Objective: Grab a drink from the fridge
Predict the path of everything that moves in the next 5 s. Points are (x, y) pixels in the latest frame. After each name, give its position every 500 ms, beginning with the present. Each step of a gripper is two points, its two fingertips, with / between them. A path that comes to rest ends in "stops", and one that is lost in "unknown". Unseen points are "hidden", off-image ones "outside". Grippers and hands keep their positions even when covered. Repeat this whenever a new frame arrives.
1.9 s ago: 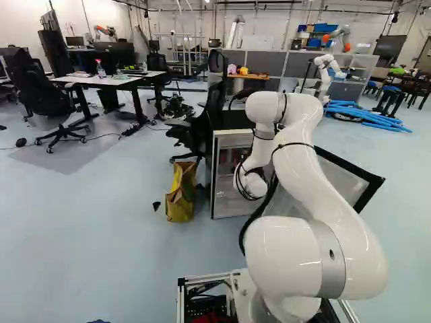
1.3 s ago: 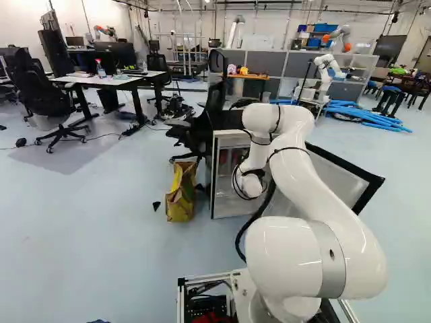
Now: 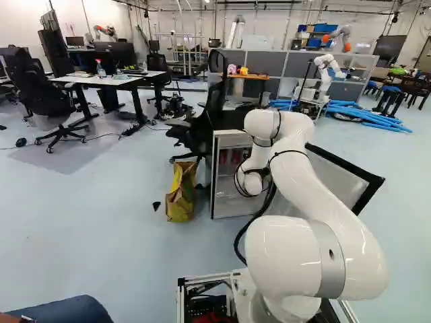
robot's right gripper: (244, 165)/(263, 168) (245, 165)/(262, 168) (246, 165)/(262, 168) (247, 165)/(260, 167) (248, 165)/(259, 167) (248, 164)/(259, 166) (249, 163)/(259, 165) (249, 162)/(260, 164) (249, 161)/(259, 163) stops

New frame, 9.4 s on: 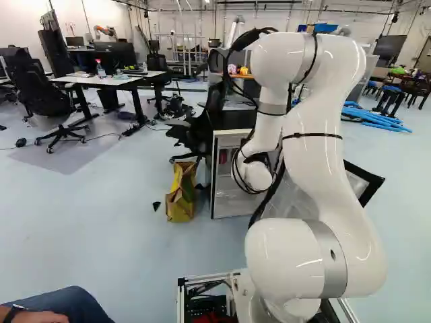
robot's right gripper: (248, 158)/(256, 159) (246, 158)/(255, 159) (246, 156)/(256, 157) (247, 150)/(257, 151) (247, 146)/(257, 147) (247, 142)/(256, 143) (246, 137)/(255, 139) (245, 133)/(254, 134) (243, 129)/(252, 130) (242, 124)/(251, 125) (240, 121)/(249, 122)

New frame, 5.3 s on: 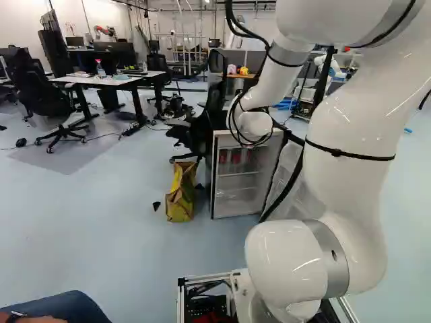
robot's right gripper: (239, 120)/(247, 121) (237, 117)/(245, 118) (235, 115)/(243, 116) (234, 113)/(241, 114) (232, 111)/(240, 112) (232, 112)/(239, 113) (231, 112)/(240, 113) (225, 112)/(246, 115) (228, 115)/(250, 117) (235, 114)/(258, 118) (243, 113)/(267, 117)

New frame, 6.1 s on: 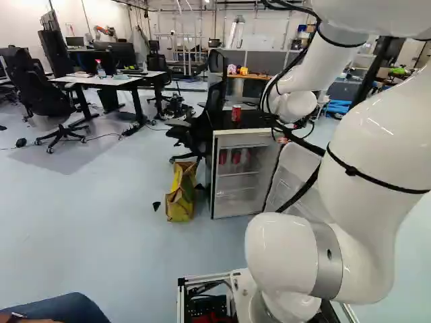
robot's right gripper: (264, 120)/(291, 126) (276, 118)/(304, 126) (288, 119)/(316, 131) (297, 122)/(325, 139) (307, 126)/(335, 144) (318, 126)/(346, 145) (327, 127)/(355, 145) (331, 129)/(360, 146) (332, 131)/(362, 146) (331, 134)/(359, 148) (327, 139)/(354, 154)

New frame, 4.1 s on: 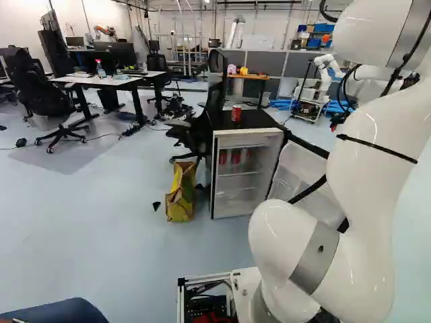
mini fridge door: (318, 191) (318, 191) (318, 191) (318, 191) (318, 191) (318, 191) (318, 191) (317, 192) (311, 194) (305, 197) (298, 199)
robot's right gripper: (332, 132)/(362, 146) (330, 134)/(358, 149) (326, 141)/(353, 156) (322, 148)/(348, 163) (322, 149)/(347, 165) (323, 152)/(349, 168) (323, 156)/(350, 173) (322, 159)/(350, 177) (321, 163)/(350, 182) (318, 167)/(347, 187) (313, 172)/(343, 193)

